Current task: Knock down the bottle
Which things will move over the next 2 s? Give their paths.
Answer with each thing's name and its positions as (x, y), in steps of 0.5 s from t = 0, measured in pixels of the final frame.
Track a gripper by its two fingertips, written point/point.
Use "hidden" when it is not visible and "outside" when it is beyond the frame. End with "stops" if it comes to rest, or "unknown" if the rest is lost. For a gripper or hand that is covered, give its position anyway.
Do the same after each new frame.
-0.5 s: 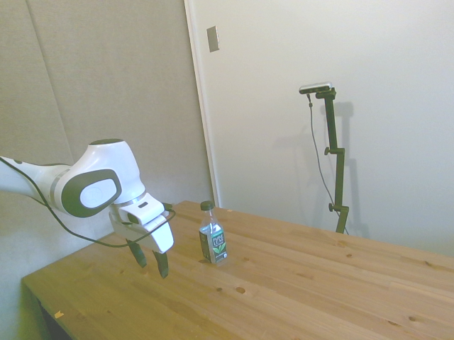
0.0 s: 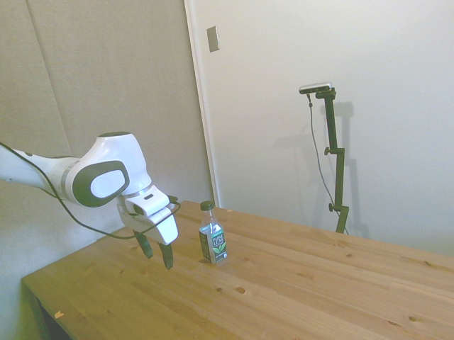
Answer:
clear plastic tea bottle with green cap: (212, 237) (212, 237) (212, 237) (219, 234) (227, 231)
robot gripper: (150, 257)/(169, 268) (160, 238)/(170, 244) (176, 228)/(180, 229) (197, 219)/(200, 220) (217, 209)/(220, 210)

